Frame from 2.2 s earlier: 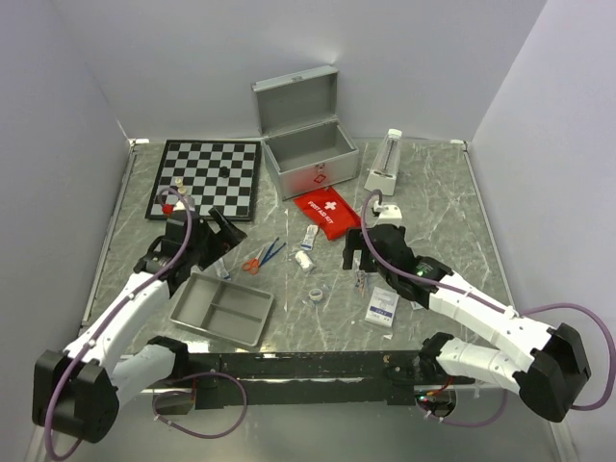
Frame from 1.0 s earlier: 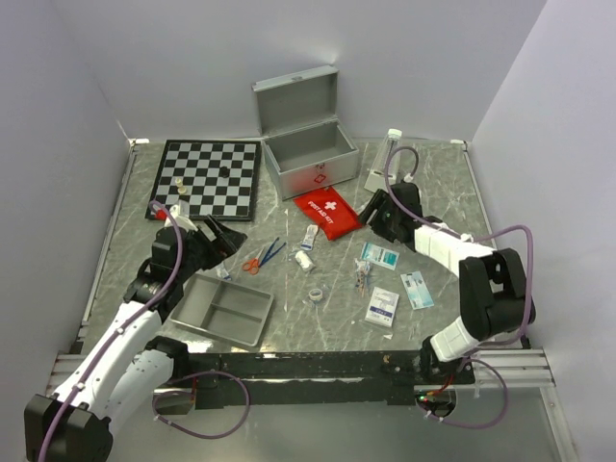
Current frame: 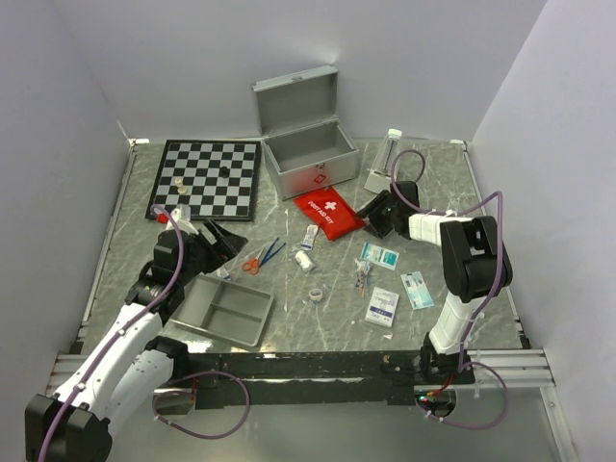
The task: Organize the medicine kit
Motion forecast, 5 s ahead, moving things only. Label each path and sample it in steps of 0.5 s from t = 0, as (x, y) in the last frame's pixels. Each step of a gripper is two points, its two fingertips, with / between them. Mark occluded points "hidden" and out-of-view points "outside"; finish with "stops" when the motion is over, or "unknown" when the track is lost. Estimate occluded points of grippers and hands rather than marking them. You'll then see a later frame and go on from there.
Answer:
red first aid pouch: (328, 212) (327, 212) (330, 219) (333, 228) (319, 239) (313, 258) (313, 270) (315, 274) (315, 273) (316, 278) (281, 258)
small white and blue packet: (309, 237) (309, 237) (304, 242) (297, 249) (287, 259) stops
robot's left gripper: (225, 252)/(245, 239) (225, 253)/(244, 240) (225, 252)/(244, 239) (221, 247)/(241, 234) (218, 218)/(242, 209) (254, 222)/(268, 234) (284, 241)/(290, 259) (293, 258)/(297, 274) (294, 266)/(296, 277) (298, 276)/(298, 276) (279, 246)/(279, 246)
robot's right gripper: (356, 215)/(365, 227) (357, 220)/(359, 223) (365, 226)/(365, 226) (356, 216)/(356, 216) (324, 219)/(324, 219) (324, 238)/(324, 238) (322, 250)/(322, 250) (321, 252)/(321, 252) (321, 252)/(321, 252) (320, 255)/(322, 251) (322, 222)/(349, 213)

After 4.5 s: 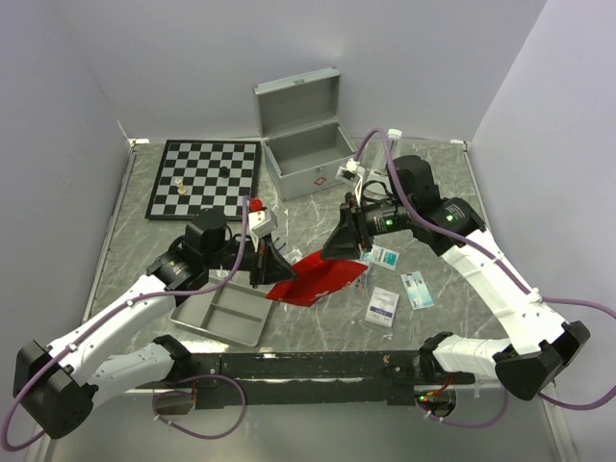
red first aid pouch: (317, 278) (277, 256) (237, 234) (215, 224) (209, 225) (208, 225) (211, 224) (220, 224) (236, 227) (251, 231) (263, 230)
white gauze roll: hidden hidden (304, 265) (304, 265) (304, 265) (304, 265) hidden (308, 262) (305, 251) (301, 239) (284, 231)
robot's left gripper: (298, 275)/(298, 275) (276, 244)/(276, 244) (226, 236)/(226, 236) (215, 235)/(215, 235) (205, 235)/(205, 235) (204, 235)/(204, 235) (206, 234)/(206, 234) (214, 232)/(214, 232) (225, 232)/(225, 232) (242, 236)/(242, 236) (257, 238)/(257, 238)
robot's right gripper: (319, 256)/(323, 248) (325, 219)/(352, 212) (322, 245)/(348, 240) (301, 262)/(323, 252) (300, 270)/(319, 260) (300, 267)/(313, 260) (304, 268)/(314, 263) (315, 271)/(321, 268) (319, 268)/(319, 268) (308, 241)/(308, 241) (291, 235)/(291, 235)

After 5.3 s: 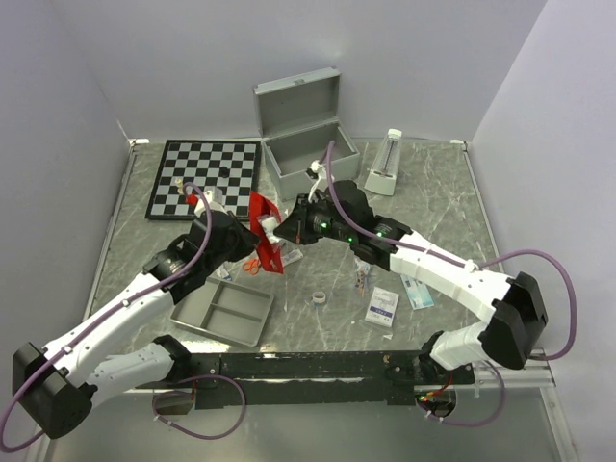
red first aid pouch: (266, 231) (268, 234) (268, 241) (267, 247) (267, 244) (272, 243) (273, 245) (267, 242) (250, 238) (226, 232) (222, 236)
white gauze roll: (270, 229) (270, 227) (270, 228) (269, 235) (270, 237) (273, 234) (273, 236) (268, 241) (252, 241) (228, 235) (224, 239)
robot's left gripper: (259, 237)/(259, 237) (264, 239)/(264, 239) (266, 241)/(266, 241) (265, 246)/(265, 246) (263, 241)/(263, 241) (267, 244)/(267, 244) (269, 247)/(269, 247) (262, 248)/(262, 248) (246, 236)/(246, 235) (219, 238)/(219, 238) (216, 244)/(216, 244)
robot's right gripper: (276, 231)/(276, 231) (273, 229)/(273, 229) (276, 230)/(276, 230) (273, 236)/(273, 236) (274, 240)/(274, 240) (276, 237)/(276, 237) (269, 228)/(283, 226) (272, 229)/(295, 224) (312, 238)/(332, 236) (296, 256)/(315, 256) (291, 258)/(309, 262)

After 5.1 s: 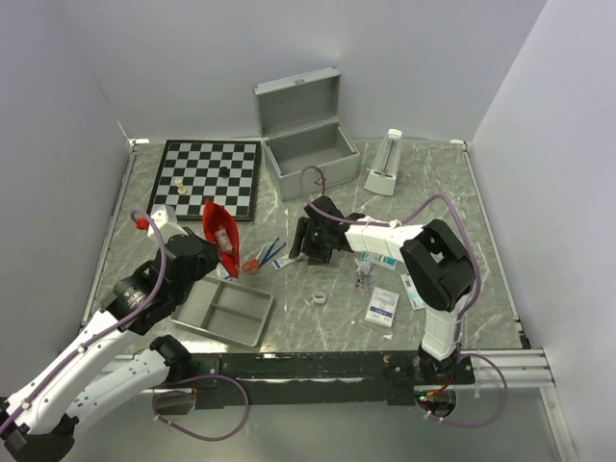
small white and blue packet: (287, 259) (283, 260) (280, 260) (280, 260) (280, 260) (280, 260) (280, 260) (282, 261) (291, 265) (303, 269) (308, 269)
robot's right gripper: (291, 256)/(308, 261) (291, 252)/(300, 257) (297, 256)/(297, 256) (297, 257)/(312, 259) (283, 258)/(306, 254) (286, 260)/(309, 255) (274, 257)/(298, 251) (272, 260)/(294, 254) (288, 264)/(308, 257) (305, 269)/(331, 261) (307, 268)/(329, 268)

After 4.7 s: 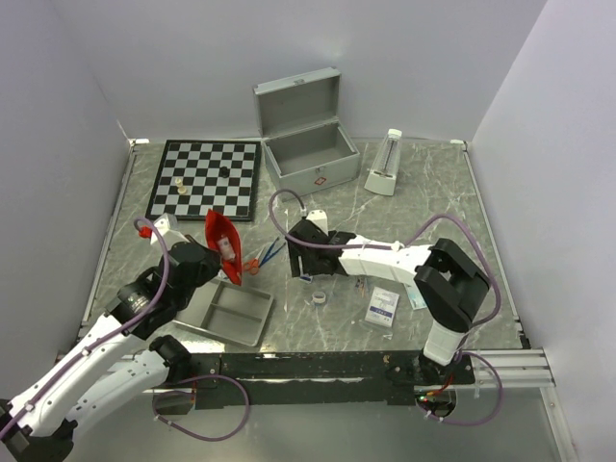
red first aid pouch: (223, 245) (224, 245) (227, 246) (233, 247) (251, 246) (264, 245) (266, 250) (247, 240) (217, 230) (202, 238) (198, 242)
white gauze roll: (226, 248) (227, 249) (230, 250) (236, 251) (255, 249) (268, 248) hidden hidden (219, 233) (204, 241) (200, 245)
small white and blue packet: (305, 269) (309, 269) (314, 269) (319, 266) (306, 253) (278, 245) (272, 250) (251, 244) (221, 238) (208, 245) (204, 248)
robot's left gripper: (218, 253)/(219, 253) (219, 253)/(219, 253) (219, 254)/(219, 254) (226, 254)/(226, 254) (249, 251)/(249, 251) (259, 249)/(259, 249) (259, 250)/(259, 250) (245, 250)/(245, 250) (210, 239)/(210, 239) (197, 247)/(197, 247) (193, 251)/(193, 251)
robot's right gripper: (299, 269)/(325, 264) (308, 267)/(329, 268) (314, 267)/(323, 267) (322, 268)/(322, 268) (304, 256)/(304, 256) (274, 245)/(274, 245) (262, 248)/(274, 245) (281, 231)/(303, 227) (277, 251)/(297, 248) (268, 249)/(290, 251) (264, 250)/(285, 252)

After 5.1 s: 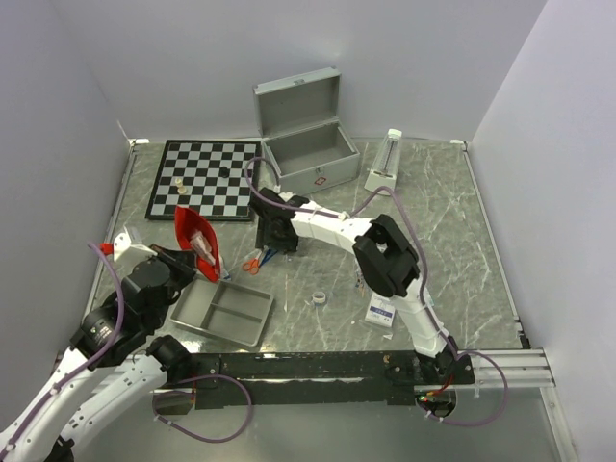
red first aid pouch: (197, 243) (196, 244) (196, 245) (211, 244) (243, 240) (255, 237) (265, 235) (256, 232) (244, 229) (226, 227) (187, 231)
white gauze roll: (199, 245) (197, 247) (198, 248) (213, 246) (244, 243) (256, 240) (267, 238) (258, 235) (246, 232) (228, 231) (190, 234)
small white and blue packet: (203, 248) (201, 250) (202, 251) (216, 250) (246, 247) (257, 245) (268, 242) (259, 239) (248, 236) (230, 235) (192, 238)
blue tweezers: (271, 252) (279, 256) (288, 259) (296, 262) (315, 265) (296, 258) (276, 249) (262, 245) (249, 240) (231, 237) (194, 240)
robot's left gripper: (193, 251)/(193, 250) (189, 252)/(189, 252) (192, 254)/(192, 254) (205, 252)/(205, 252) (237, 246)/(237, 246) (256, 237)/(256, 237) (261, 239)/(261, 239) (261, 241)/(261, 241) (255, 243)/(255, 243) (220, 232)/(221, 232) (181, 241)/(181, 241)
robot's right gripper: (263, 250)/(283, 253) (270, 253)/(283, 254) (286, 260)/(294, 259) (296, 261)/(296, 261) (317, 267)/(317, 267) (297, 255)/(297, 255) (272, 246)/(272, 246) (269, 237)/(269, 237) (256, 235)/(277, 233) (279, 226)/(298, 225) (249, 259)/(267, 254)

